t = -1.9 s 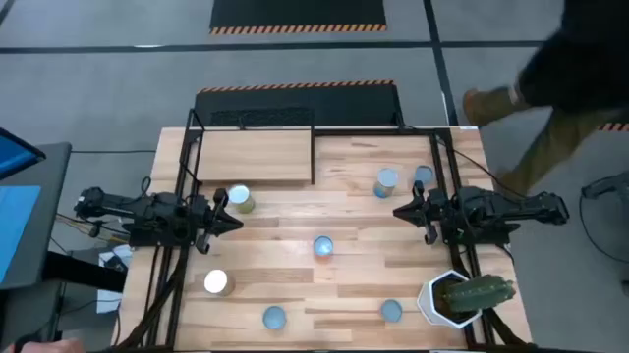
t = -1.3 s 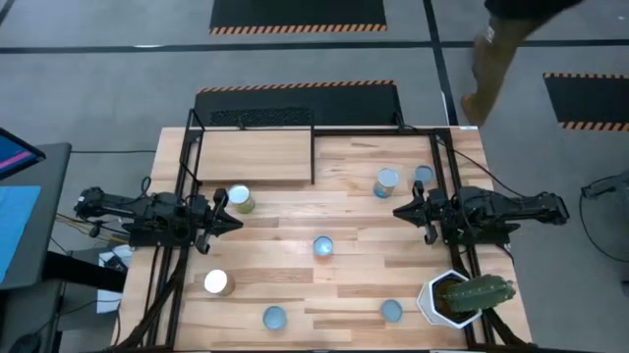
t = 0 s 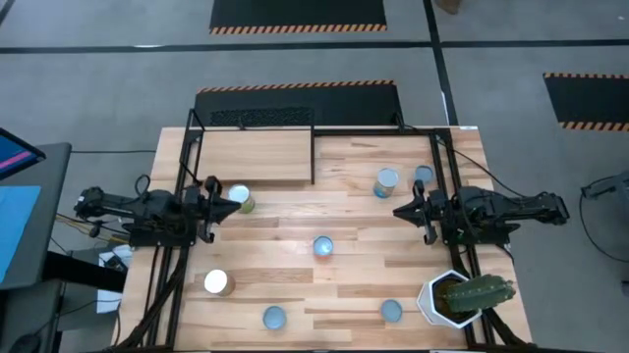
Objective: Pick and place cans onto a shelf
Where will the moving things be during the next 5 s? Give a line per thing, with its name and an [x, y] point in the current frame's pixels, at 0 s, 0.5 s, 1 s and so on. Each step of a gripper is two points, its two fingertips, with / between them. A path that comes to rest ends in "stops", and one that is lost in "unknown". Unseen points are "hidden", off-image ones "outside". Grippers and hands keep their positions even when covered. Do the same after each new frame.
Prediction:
green-label can: [241, 199] [241, 199] [241, 199] [241, 199] [241, 199] [241, 199] [241, 199] [242, 196] [242, 180] [232, 157] hidden
robot's left gripper: [240, 205]/[240, 206] [229, 185]/[229, 186] [241, 179]/[242, 180] [245, 188]/[246, 189] [252, 199]/[252, 203] [236, 194]/[238, 209] [237, 199]/[238, 212] [243, 198]/[244, 201] [246, 186]/[246, 186] [236, 156]/[236, 156] [223, 141]/[223, 141]
robot's right gripper: [394, 215]/[394, 211] [398, 211]/[397, 207] [395, 203]/[395, 198] [398, 195]/[399, 191] [397, 197]/[397, 193] stops

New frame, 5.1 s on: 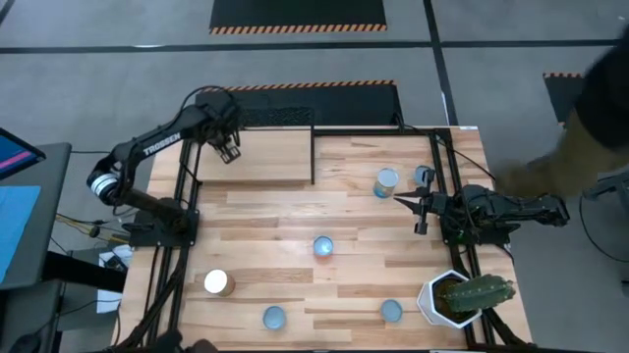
red and yellow can: [219, 282] [219, 282] [219, 282] [219, 282] [219, 282] [219, 282] [219, 282] [221, 281] [237, 234] [233, 179] [220, 167]
robot's left gripper: [221, 140]/[221, 140] [216, 138]/[216, 138] [216, 135]/[218, 139] [213, 137]/[219, 143] [217, 208]/[219, 213] [212, 258]/[215, 264] [210, 266]/[214, 274] [215, 269]/[216, 272] [232, 219]/[232, 219] [225, 167]/[225, 167] [212, 156]/[212, 156]

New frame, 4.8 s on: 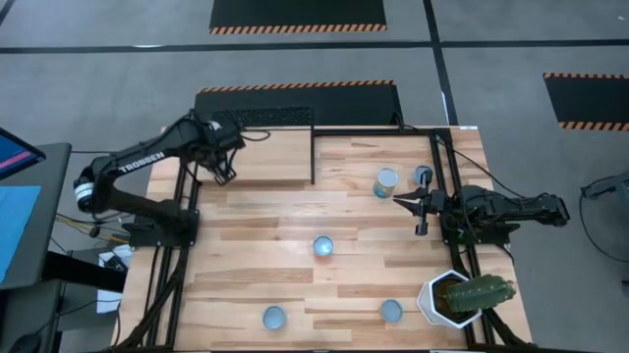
red and yellow can: [220, 167] hidden [216, 164] [216, 163] [214, 163] [216, 182] [218, 219] [220, 237] stops
robot's left gripper: [214, 157]/[214, 157] [210, 155]/[210, 155] [211, 154]/[211, 154] [209, 153]/[209, 153] [205, 150]/[207, 152] [203, 149]/[205, 152] [203, 152]/[206, 154] [221, 202]/[223, 205] [234, 233]/[236, 236] [219, 266]/[221, 269] [226, 266]/[227, 269]

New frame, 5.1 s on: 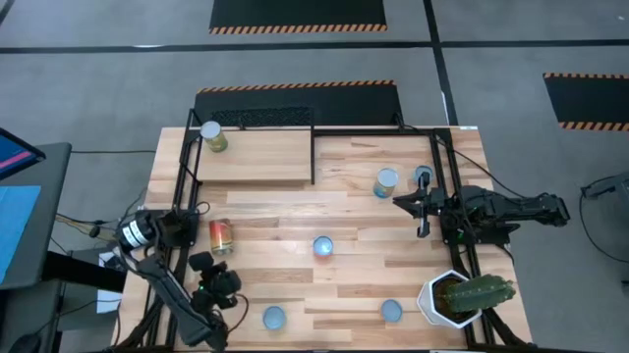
red and yellow can: [221, 237] [219, 237] [223, 236] [220, 237] [221, 236] [220, 230] [224, 225] [231, 227] hidden hidden [228, 172]
robot's left gripper: [224, 261]/[225, 263] [222, 256]/[222, 257] [212, 251]/[213, 254] [215, 242]/[217, 251] [218, 244]/[221, 253] [216, 234]/[218, 242] [219, 233]/[219, 234] [223, 233]/[223, 233] [225, 209]/[225, 210] [220, 177]/[220, 177] [219, 163]/[219, 163]

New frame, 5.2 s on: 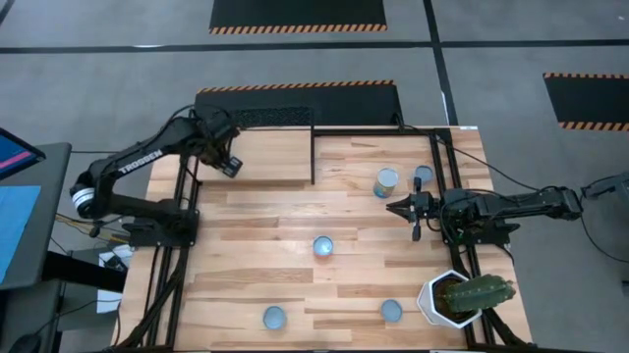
robot's left gripper: [220, 159]/[220, 159] [226, 154]/[226, 154] [225, 149]/[225, 149] [224, 146]/[224, 146] [223, 145]/[227, 148] [234, 136]/[239, 139] [236, 149]/[236, 149] [230, 152]/[230, 152] [233, 150]/[233, 150] [231, 154]/[231, 154] [217, 158]/[217, 158]

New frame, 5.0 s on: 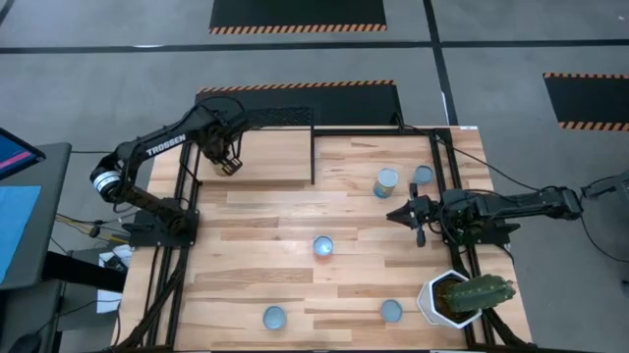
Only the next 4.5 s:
tall blue-label can: [385, 182] [385, 182] [385, 182] [385, 182] [385, 182] [385, 182] [384, 183] [381, 186] [372, 192] [348, 207]
robot's left gripper: [217, 158]/[217, 158] [211, 156]/[211, 156] [208, 151]/[208, 151] [248, 153]/[248, 153] [280, 171]/[280, 171] [286, 177]/[286, 177] [269, 190]/[269, 190] stops
robot's right gripper: [387, 219]/[387, 215] [387, 219]/[387, 216] [387, 219]/[387, 216] [387, 218]/[387, 215] [392, 185]/[393, 181] [407, 164]/[407, 164] [391, 170]/[391, 170] [392, 165]/[392, 165] [374, 182]/[374, 182] [374, 193]/[374, 192]

